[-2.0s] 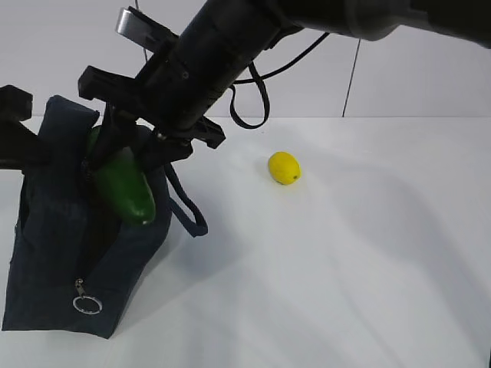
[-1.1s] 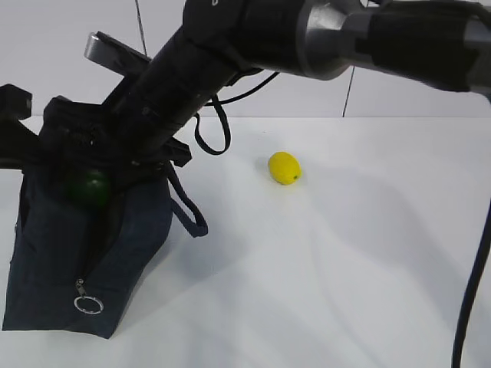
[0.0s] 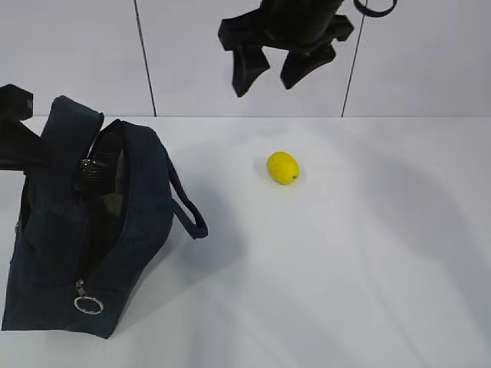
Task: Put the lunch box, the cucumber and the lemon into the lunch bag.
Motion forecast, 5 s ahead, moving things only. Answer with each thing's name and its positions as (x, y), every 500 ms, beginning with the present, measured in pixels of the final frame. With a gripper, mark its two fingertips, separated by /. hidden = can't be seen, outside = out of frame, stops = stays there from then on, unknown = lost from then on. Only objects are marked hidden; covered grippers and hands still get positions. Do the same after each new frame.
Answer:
yellow lemon: (284, 168) (284, 168) (284, 168) (286, 169) (286, 169) (287, 162) (286, 134) (285, 106) (250, 83) (210, 98) (171, 146)
robot's right gripper: (231, 92)/(273, 88) (276, 127)/(314, 118) (284, 156)/(316, 149) (274, 170)/(302, 159) (272, 169)/(299, 158) (273, 181)/(298, 170) (277, 171)/(295, 164) (276, 124)/(298, 120) (257, 58)/(283, 63) (174, 93)/(208, 95) (154, 160)/(192, 157)

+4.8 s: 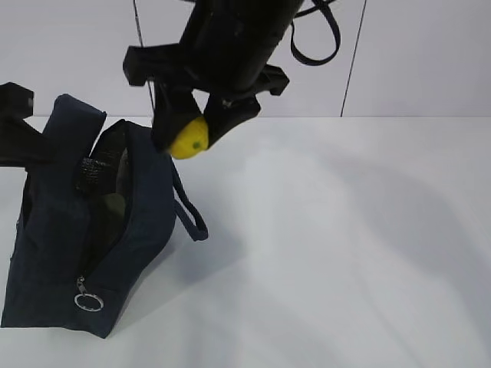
yellow lemon: (186, 135) (149, 163) (122, 167) (119, 162) (115, 160) (111, 181) (99, 197) (99, 185) (99, 180) stops
robot's right gripper: (161, 134)/(197, 133) (127, 160)/(167, 166) (88, 158)/(127, 170) (95, 161)/(131, 171) (93, 153)/(127, 160) (93, 175)/(130, 179) (76, 177)/(124, 182) (164, 152)/(202, 161) (178, 135)/(205, 143) (162, 152)/(186, 162) (163, 157)/(166, 159)

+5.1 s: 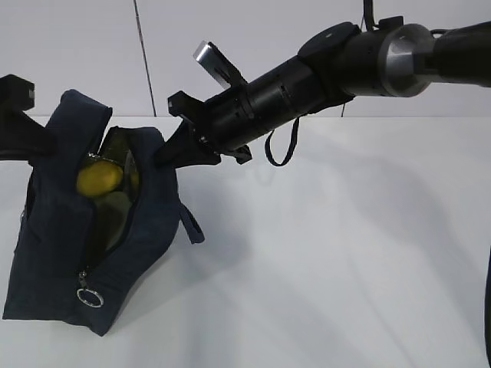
yellow lemon: (100, 178) (136, 167) (187, 162) (219, 159) (235, 164) (245, 167) hidden hidden hidden hidden hidden
navy lunch bag: (91, 215) (135, 202) (187, 198) (218, 191) (231, 190) (242, 189) (248, 189) stops
pale green lunch box: (105, 220) (142, 208) (194, 204) (218, 198) hidden hidden hidden hidden hidden hidden hidden
robot's left gripper: (57, 144)/(59, 144) (88, 145)/(89, 144) (143, 151)/(145, 150) (195, 136)/(196, 135) (210, 142)/(212, 141) (215, 141)/(219, 140) (199, 138)/(236, 123) (173, 101)/(211, 89) (140, 126)/(172, 124) (18, 133)/(41, 135) outside
robot's right gripper: (161, 157)/(163, 158) (170, 137)/(171, 138) (222, 129)/(224, 129) (259, 129)/(260, 129) (274, 121)/(275, 122) (273, 120)/(277, 121) (254, 104)/(287, 111) (282, 109)/(317, 112) (338, 115)/(378, 117) (411, 216)/(453, 206) (409, 292)/(449, 281)

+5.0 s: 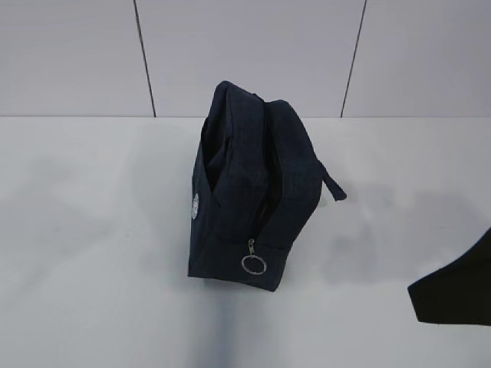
robot's right gripper: (407, 299)/(447, 288) (427, 310)/(465, 291) (395, 302)/(418, 267) (336, 308)/(358, 285) (311, 299)/(334, 286) (320, 299)/(344, 297) (298, 311)/(327, 296) (257, 342)/(295, 319) (238, 312)/(277, 295) (239, 311)/(274, 285) (244, 310)/(276, 278)

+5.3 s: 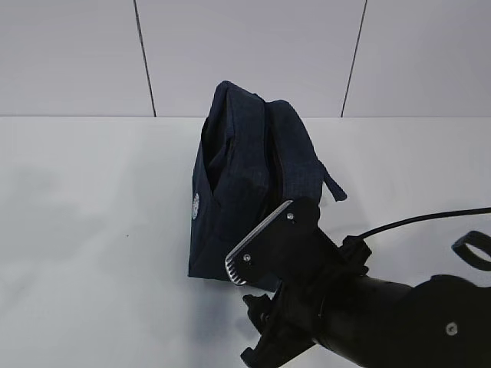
robot's right gripper: (248, 305)/(279, 272) (231, 292)/(261, 262) (237, 290)/(267, 262) (226, 303)/(256, 273) (225, 297)/(252, 277) (217, 278)/(246, 263) (215, 281)/(245, 266) (212, 278)/(241, 264) (215, 276)/(238, 266) (233, 262)/(235, 261) (236, 280)/(238, 279)

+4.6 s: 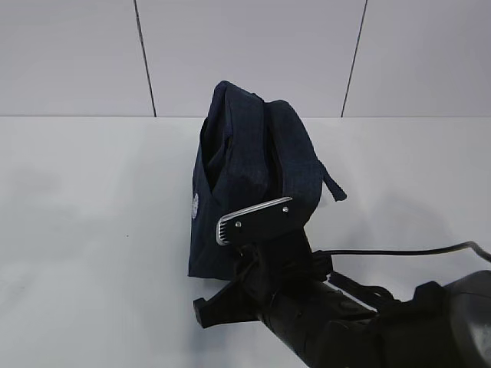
navy lunch bag: (250, 189) (247, 190) (248, 191) (244, 194) (234, 197) (220, 200) (206, 203) stops
robot's right gripper: (234, 261)/(235, 260) (242, 280)/(244, 279) (241, 276)/(243, 276) (253, 253)/(255, 252) (211, 215)/(213, 214) (156, 181)/(157, 179) (155, 160)/(157, 159) (145, 190)/(147, 189) (164, 190)/(165, 188) (172, 174)/(174, 172) (165, 162)/(167, 161)

